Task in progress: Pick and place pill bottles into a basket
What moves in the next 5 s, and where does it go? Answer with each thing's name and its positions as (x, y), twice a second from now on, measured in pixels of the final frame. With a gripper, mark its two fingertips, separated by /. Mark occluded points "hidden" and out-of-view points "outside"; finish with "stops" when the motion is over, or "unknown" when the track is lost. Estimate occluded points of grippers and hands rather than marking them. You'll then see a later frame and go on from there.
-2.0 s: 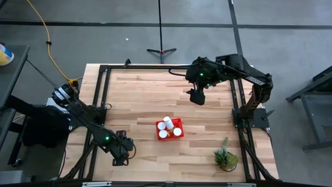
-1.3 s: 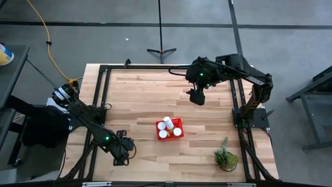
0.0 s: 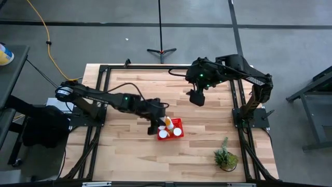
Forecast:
robot's left gripper: (166, 117)/(166, 126) (170, 125)/(169, 133) (172, 125)/(172, 134) (173, 123)/(173, 133) (175, 120)/(175, 129) (170, 123)/(170, 132) (170, 123)/(171, 131) (173, 121)/(173, 132) (173, 112)/(173, 122) (157, 97)/(157, 108) (131, 81)/(131, 91)
robot's right gripper: (187, 94)/(190, 82) (187, 89)/(190, 78) (187, 89)/(190, 78) (187, 89)/(189, 78) (187, 89)/(189, 78) (187, 89)/(189, 78) (187, 89)/(189, 78) (187, 89)/(189, 78) (187, 89)/(189, 78) (200, 82)/(203, 71) (219, 79)/(221, 66)

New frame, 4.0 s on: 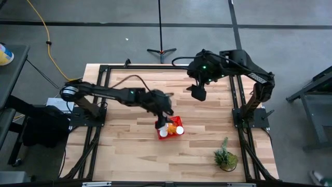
robot's left gripper: (173, 112)/(173, 122) (157, 97)/(157, 108) (131, 81)/(131, 91) (116, 78)/(116, 87) (112, 77)/(112, 85) (111, 76)/(111, 84) (104, 74)/(104, 81) (111, 77)/(111, 84) (111, 77)/(111, 83) (111, 78)/(112, 84) (112, 79)/(115, 87)
robot's right gripper: (187, 89)/(189, 78) (200, 82)/(203, 71) (219, 79)/(221, 66) (235, 76)/(236, 63) (242, 81)/(241, 70) (244, 83)/(242, 74) (238, 79)/(238, 70) (228, 82)/(231, 75) (225, 86)/(229, 79) (226, 90)/(229, 83) (225, 92)/(228, 85)

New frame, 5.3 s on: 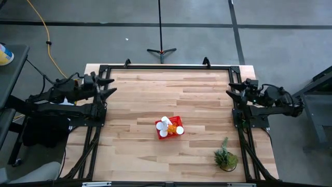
robot's left gripper: (115, 80)/(117, 89) (124, 89)/(124, 100) (120, 90)/(120, 100) (120, 90)/(120, 101) (127, 94)/(127, 104) (129, 96)/(128, 106) (130, 97)/(130, 107) (132, 100)/(132, 110) stops
robot's right gripper: (225, 91)/(228, 84) (225, 92)/(228, 84) (224, 92)/(227, 82) (213, 97)/(216, 87) (211, 99)/(214, 90) (211, 99)/(214, 90) (210, 101)/(213, 92) stops

